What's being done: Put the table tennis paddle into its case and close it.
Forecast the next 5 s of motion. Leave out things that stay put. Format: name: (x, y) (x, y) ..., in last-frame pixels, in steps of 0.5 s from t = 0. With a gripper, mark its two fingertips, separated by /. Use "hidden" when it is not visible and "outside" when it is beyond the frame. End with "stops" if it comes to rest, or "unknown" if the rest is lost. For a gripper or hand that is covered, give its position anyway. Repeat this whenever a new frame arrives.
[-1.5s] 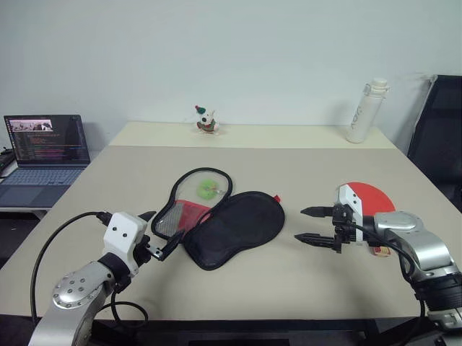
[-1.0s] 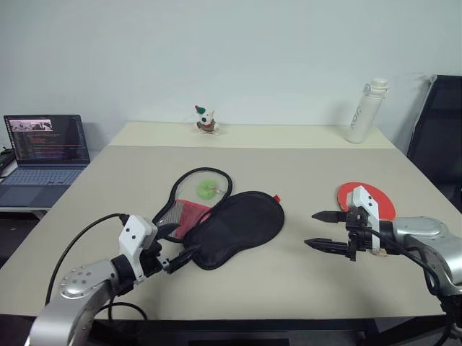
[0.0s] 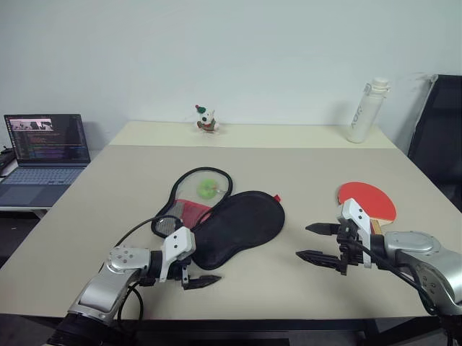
black and red paddle case: (218, 218) (229, 214) (239, 210) (246, 206) (242, 207) (241, 206) (250, 204) (259, 202) (268, 199) stops
green plush zipper charm: (208, 189) (212, 189) (215, 188) (217, 188) (213, 189) (212, 189) (219, 188) (226, 187) (233, 187) stops
left gripper: (206, 252)/(222, 278) (224, 250)/(238, 268) (242, 247)/(254, 259) (250, 243)/(258, 249) (214, 230)/(225, 241) (195, 222)/(206, 238) (197, 224)/(208, 241) (200, 227)/(210, 243) (205, 227)/(215, 244) (207, 225)/(218, 243) (213, 222)/(223, 240)
right gripper: (305, 228)/(295, 253) (306, 223)/(296, 247) (308, 218)/(297, 242) (310, 216)/(297, 237) (295, 221)/(280, 234) (282, 224)/(266, 230) (291, 220)/(280, 225) (301, 215)/(294, 219) (309, 212)/(306, 214) (322, 204)/(315, 208) (356, 194)/(337, 202)

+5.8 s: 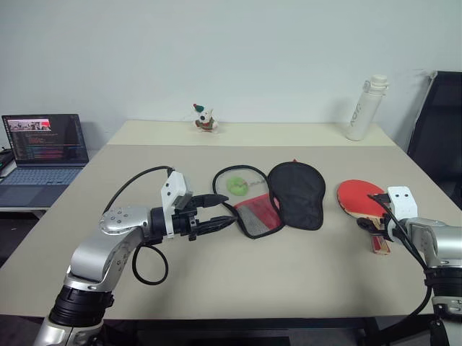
black and red paddle case: (271, 199) (269, 199) (267, 199) (255, 196) (251, 195) (252, 197) (251, 198) (250, 197) (250, 197) (253, 197) (254, 197)
red table tennis paddle: (368, 209) (364, 208) (359, 207) (314, 178) (293, 161) (289, 155) (278, 171) (273, 177) (273, 179) (277, 181) (278, 181)
left gripper: (229, 197)/(238, 218) (228, 198)/(237, 218) (227, 198)/(235, 218) (215, 203)/(224, 221) (210, 204)/(219, 222) (210, 203)/(219, 222) (207, 201)/(217, 219) (207, 200)/(217, 218) (207, 201)/(217, 219) (188, 209)/(200, 224) (197, 214)/(203, 218)
right gripper: (373, 215)/(357, 221) (369, 219)/(359, 223) (364, 223)/(359, 225) (321, 195)/(316, 197) (299, 180)/(295, 182) (297, 175)/(292, 177) (284, 189)/(280, 191) (279, 194)/(274, 196) (281, 191)/(270, 193) (286, 173)/(266, 181) (288, 179)/(270, 196)

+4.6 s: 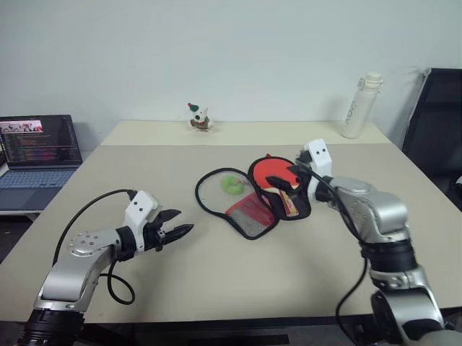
black and red paddle case: (254, 197) (254, 197) (259, 195) (267, 191) (275, 188) (277, 186) (273, 186) (270, 186) (267, 195) (266, 223) (269, 249)
red table tennis paddle: (278, 181) (278, 181) (282, 182) (280, 181) (277, 181) (275, 181) (270, 182) (268, 182) (266, 190) (265, 215) (267, 237)
green plush zipper charm: (233, 185) (233, 185) (238, 185) (235, 185) (232, 185) (230, 185) (226, 186) (224, 186) (224, 187) (227, 190) (230, 202)
left gripper: (181, 211)/(194, 225) (201, 214)/(206, 216) (223, 207)/(227, 210) (229, 191)/(233, 194) (235, 174)/(239, 177) (225, 169)/(229, 171) (214, 173)/(219, 175) (208, 192)/(213, 194) (206, 229)/(210, 233) (203, 242)/(206, 247) (202, 246)/(206, 251)
right gripper: (287, 167)/(266, 178) (289, 182)/(271, 200) (294, 185)/(276, 203) (302, 181)/(284, 193) (311, 177)/(292, 184) (306, 185)/(290, 189) (296, 192)/(287, 195) (289, 196)/(286, 199) (285, 204)/(282, 208) (288, 240)/(285, 243) (292, 267)/(289, 271)

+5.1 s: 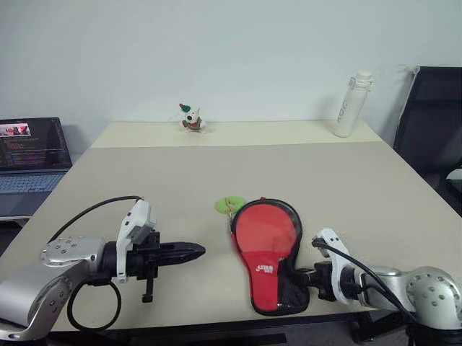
black and red paddle case: (270, 254) (271, 262) (277, 262) (277, 262) (279, 262) (279, 262) (279, 262) (279, 259) (277, 259) (279, 260) (281, 261)
red table tennis paddle: (268, 241) (269, 249) (274, 249) stops
green plush zipper charm: (230, 205) (230, 211) (235, 210) (235, 210) (238, 210) (239, 209) (240, 209) (243, 209) (246, 186) (286, 188) (319, 191)
left gripper: (202, 247)/(206, 251) (209, 247)/(212, 252) (209, 246)/(214, 250) (202, 221)/(206, 224) (205, 203)/(214, 213) (218, 200)/(231, 213) (234, 203)/(245, 218) (239, 211)/(243, 215) (243, 188)/(246, 191) (281, 191)/(285, 193) (313, 193)/(317, 196)
right gripper: (293, 272)/(290, 277) (295, 279)/(292, 283) (299, 271)/(296, 275) (295, 205)/(277, 216) (269, 230)/(256, 256) (264, 230)/(250, 255) (262, 226)/(246, 250) (266, 223)/(251, 246) (264, 225)/(249, 248) (265, 232)/(250, 254) (266, 237)/(250, 259)

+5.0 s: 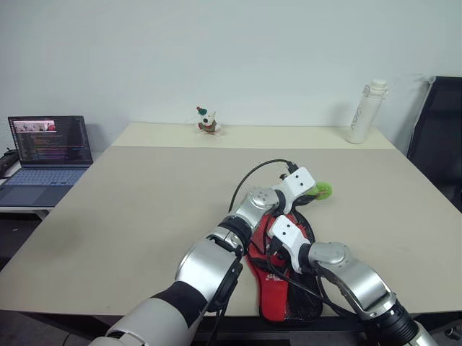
black and red paddle case: (281, 261) (280, 261) (279, 261) (279, 261) (279, 261) (280, 261) (282, 262) (285, 262) (287, 262) (292, 265) (291, 264)
red table tennis paddle: (278, 249) (277, 249) (276, 249) (276, 249) (276, 249) (278, 250) (279, 250) (283, 251) (285, 251) (289, 254) (289, 254)
green plush zipper charm: (319, 191) (313, 203) (308, 212) (307, 212) (306, 212) (311, 213) (319, 216) (343, 253) (357, 293) (360, 336) (346, 342)
left gripper: (313, 193)/(317, 196) (284, 180)/(292, 188) (263, 182)/(271, 194) (267, 200)/(274, 213) (271, 218)/(277, 233) (274, 224)/(279, 240) (277, 228)/(282, 246) (281, 227)/(285, 244) (284, 227)/(288, 244) stops
right gripper: (266, 237)/(250, 259) (269, 236)/(254, 257) (276, 226)/(261, 247) (296, 215)/(280, 230) (316, 204)/(299, 213) (322, 206)/(310, 213) (325, 213)/(321, 216) (346, 248)/(343, 252) (360, 286)/(357, 292) (368, 329)/(366, 335) (359, 339)/(357, 345)

